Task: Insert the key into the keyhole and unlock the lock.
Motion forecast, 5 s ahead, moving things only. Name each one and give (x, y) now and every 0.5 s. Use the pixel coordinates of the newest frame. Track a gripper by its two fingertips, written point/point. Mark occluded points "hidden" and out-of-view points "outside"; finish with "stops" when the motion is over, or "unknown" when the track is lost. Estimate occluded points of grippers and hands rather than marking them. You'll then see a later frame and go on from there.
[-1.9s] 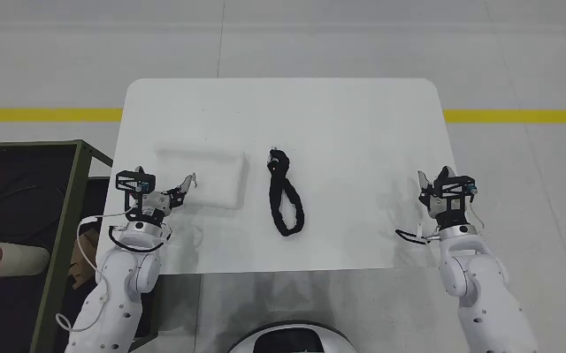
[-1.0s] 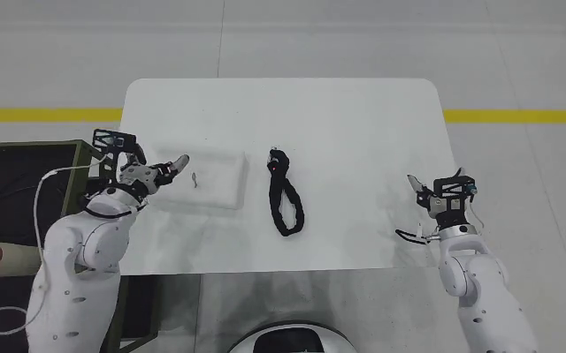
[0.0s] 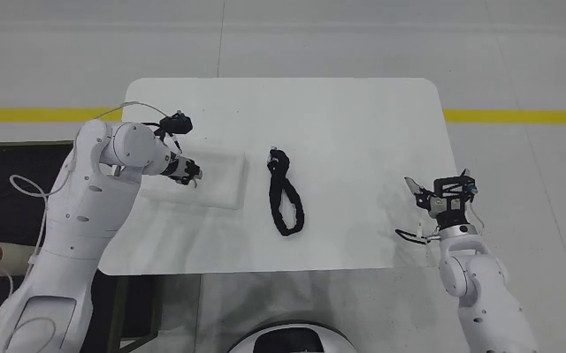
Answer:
small silver key: (195, 179) (191, 174) (186, 158) (180, 146) stops
black chain lock with silver cylinder: (285, 191) (285, 191) (285, 191) (285, 191) (285, 191) (285, 191) (285, 191) (285, 191) (302, 187) (302, 187) (299, 193)
robot's left gripper: (191, 175)/(204, 176) (192, 174)/(193, 174) (187, 148)/(187, 148) (170, 144)/(170, 143) stops
robot's right gripper: (404, 179)/(462, 171) (404, 179)/(462, 171) (404, 179)/(462, 171) (404, 179)/(462, 171) (335, 201)/(376, 170) (275, 210)/(314, 171) (238, 229)/(269, 185) (234, 189)/(271, 164) (269, 183)/(308, 158) (272, 181)/(305, 157) (289, 176)/(309, 164)

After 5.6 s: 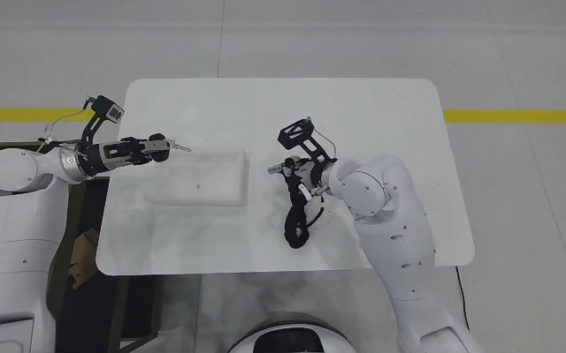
small silver key: (179, 146) (179, 146) (179, 146) (185, 144) (200, 136) (216, 129) (236, 141) (250, 150) (257, 150) (261, 152) (264, 155)
black chain lock with silver cylinder: (295, 200) (300, 205) (306, 210) (306, 208) (299, 196) (292, 185) stops
robot's left gripper: (170, 144)/(170, 143) (170, 144)/(170, 143) (170, 144)/(170, 143) (170, 144)/(170, 143) (170, 144)/(170, 143) (198, 129)/(198, 129) (219, 131)/(218, 131) (242, 150)/(242, 149) (247, 148)/(247, 147) (254, 153)/(254, 152) (257, 157)/(257, 157)
robot's right gripper: (284, 171)/(285, 170) (285, 186)/(287, 185) (282, 199)/(296, 189) (288, 187)/(288, 186) (299, 177)/(299, 177) (291, 170)/(291, 170) (295, 164)/(295, 164) (291, 163)/(291, 163) stops

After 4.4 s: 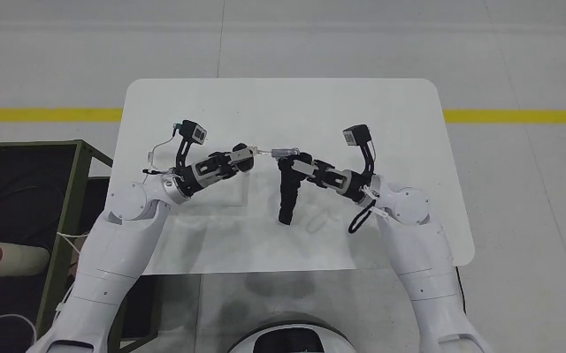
small silver key: (261, 152) (264, 155) (267, 157) (265, 166) (267, 170) (267, 169) (269, 176) stops
black chain lock with silver cylinder: (288, 182) (288, 184) (289, 185) (291, 192) stops
robot's left gripper: (252, 151)/(252, 151) (257, 157)/(257, 157) (259, 160)/(259, 159) (255, 170)/(244, 159) (262, 172)/(259, 167) (262, 170)/(262, 170) (267, 173)/(268, 173) (263, 168)/(263, 168) (247, 152)/(246, 152) (261, 175)/(257, 176) (264, 177)/(264, 177)
robot's right gripper: (291, 164)/(291, 164) (290, 166)/(290, 166) (290, 167)/(290, 167) (293, 176)/(292, 175) (293, 177)/(293, 177) (293, 179)/(293, 179) (299, 175)/(299, 175) (297, 175)/(297, 175) (303, 171)/(303, 170) (301, 172)/(301, 172) (295, 175)/(295, 175)

